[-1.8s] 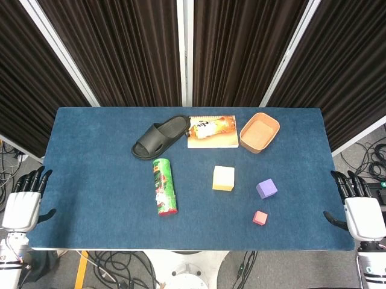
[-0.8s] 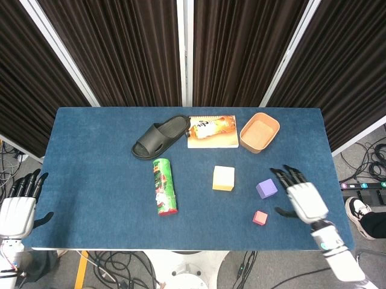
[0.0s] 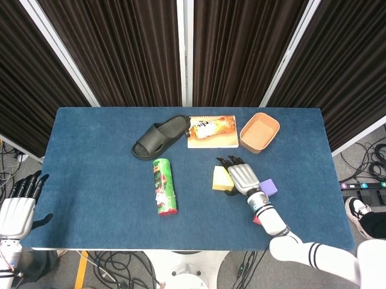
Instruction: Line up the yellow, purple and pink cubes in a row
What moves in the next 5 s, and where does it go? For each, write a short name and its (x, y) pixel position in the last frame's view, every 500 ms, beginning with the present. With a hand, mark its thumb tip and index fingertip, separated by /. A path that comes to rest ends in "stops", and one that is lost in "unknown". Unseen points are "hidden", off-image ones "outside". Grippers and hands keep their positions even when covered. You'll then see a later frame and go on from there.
yellow cube: (224, 178) (208, 176) (198, 176) (194, 176) stops
purple cube: (267, 188) (267, 188) (267, 188) (267, 188) (267, 188) (266, 188) (253, 182) (227, 178) (215, 175) (212, 175) (210, 175)
right robot hand: (226, 191)/(217, 158) (207, 187)/(199, 162) (196, 189)/(187, 160) (227, 190)/(216, 158) (263, 196)/(252, 165) (268, 197)/(259, 177) (253, 190)/(247, 173) (227, 186)/(222, 168) (215, 183)/(211, 165) (212, 185)/(207, 159) (226, 187)/(219, 158)

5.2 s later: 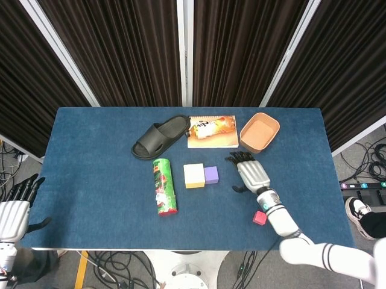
pink cube: (260, 218) (260, 218) (260, 218) (259, 219) (252, 190) (236, 174) (225, 173) (223, 174) (222, 175) stops
left robot hand: (50, 219)/(45, 178) (57, 216)/(52, 175) (55, 218)/(49, 177) (54, 218)/(49, 177) (56, 217)/(50, 176) (56, 216)/(51, 176) (55, 217)/(50, 176) stops
right robot hand: (233, 187)/(226, 158) (267, 221)/(253, 197) (269, 223)/(253, 206) (264, 223)/(252, 212) (255, 196)/(247, 184) (238, 181)/(233, 168) (226, 179)/(222, 166) (224, 181)/(219, 161) (233, 173)/(229, 143) (228, 173)/(223, 143) (225, 174)/(217, 145)

